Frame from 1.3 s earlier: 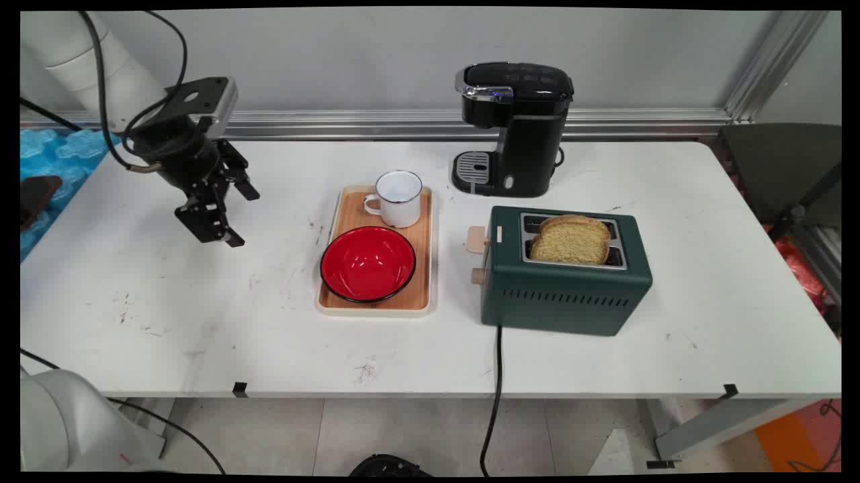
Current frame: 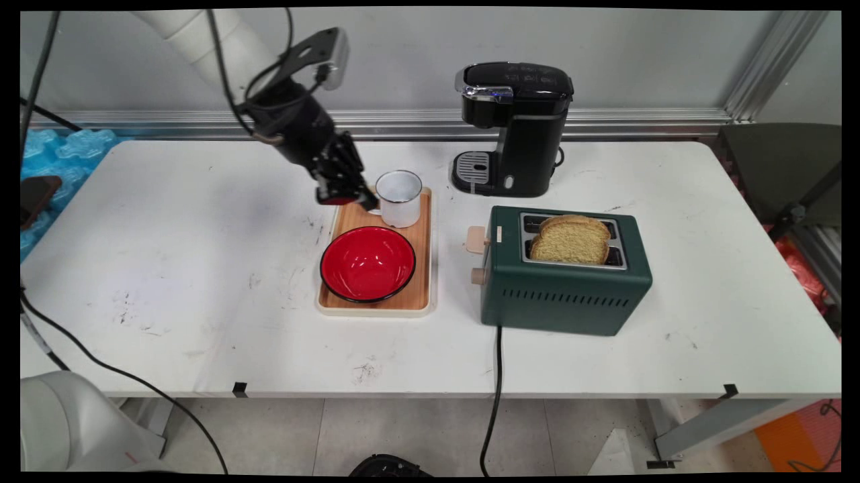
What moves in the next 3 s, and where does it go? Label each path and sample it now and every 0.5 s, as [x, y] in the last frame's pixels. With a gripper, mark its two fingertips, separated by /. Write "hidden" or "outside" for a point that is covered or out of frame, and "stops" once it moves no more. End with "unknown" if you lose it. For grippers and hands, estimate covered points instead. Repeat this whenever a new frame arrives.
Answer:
beige toaster lever: [476, 239] [476, 239] [476, 239] [476, 240] [476, 244] [475, 252] [474, 259]
black robot gripper: [368, 208]/[375, 203] [409, 211]/[415, 205] [450, 215]/[455, 208] [473, 225]/[479, 219] [478, 237]/[483, 232] [478, 247]/[483, 242] [477, 254]/[481, 248]

